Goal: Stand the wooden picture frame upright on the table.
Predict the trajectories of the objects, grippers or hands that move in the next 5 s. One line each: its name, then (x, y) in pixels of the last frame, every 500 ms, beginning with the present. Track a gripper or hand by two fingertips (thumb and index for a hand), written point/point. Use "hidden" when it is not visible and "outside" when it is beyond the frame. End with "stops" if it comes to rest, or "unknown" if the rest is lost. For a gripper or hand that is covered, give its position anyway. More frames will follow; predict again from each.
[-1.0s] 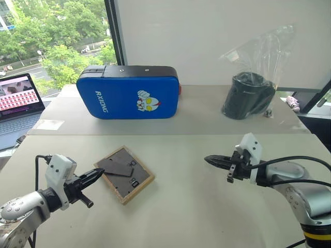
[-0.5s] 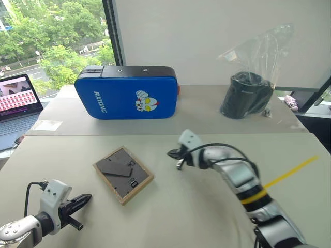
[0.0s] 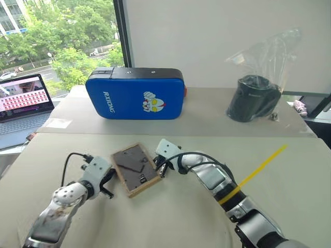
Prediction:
wooden picture frame: (136, 169) (154, 172) (154, 172) (154, 172) (156, 175) (154, 178) (154, 179) (157, 182) (159, 183) (157, 181) (154, 179)
left gripper: (114, 169)/(115, 171) (137, 163)/(138, 165) (119, 165)/(124, 175) (136, 157)/(134, 174) (153, 173)/(147, 188) (152, 184)/(148, 191) (152, 185)/(148, 192) (155, 187)/(151, 194) (157, 189)/(153, 196) (154, 186)/(150, 195) (152, 183)/(147, 193)
right gripper: (153, 162)/(154, 161) (174, 175)/(175, 173) (182, 171)/(183, 169) (182, 175)/(183, 174) (175, 179)/(176, 177) (169, 174)/(171, 171) (150, 161)/(157, 151) (150, 168)/(156, 156) (156, 172)/(163, 158) (161, 173)/(166, 168) (166, 174)/(169, 179)
human hand: outside outside outside outside (12, 130)/(17, 135) (30, 139)/(34, 141) (22, 138)/(25, 142) (11, 139)/(14, 144) (2, 140)/(6, 147) stops

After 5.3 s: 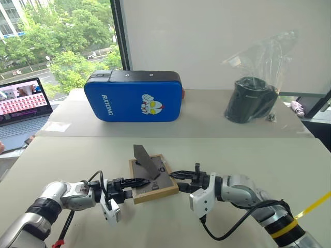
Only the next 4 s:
wooden picture frame: (153, 178) (153, 170) (153, 161) (154, 142) (165, 144) (169, 146) (171, 146) stops
left gripper: (150, 181)/(146, 192) (143, 176)/(142, 189) (133, 168)/(137, 186) (125, 162)/(133, 183) (130, 166)/(139, 187) (133, 167)/(142, 188) (129, 165)/(139, 185) (118, 164)/(133, 180) (99, 174)/(121, 175)
right gripper: (169, 174)/(170, 185) (169, 168)/(169, 179) (169, 160)/(168, 171) (171, 144)/(167, 155) (178, 142)/(180, 142) (180, 146)/(183, 143) (191, 158)/(197, 152) (205, 169)/(217, 161) (221, 163)/(243, 163)

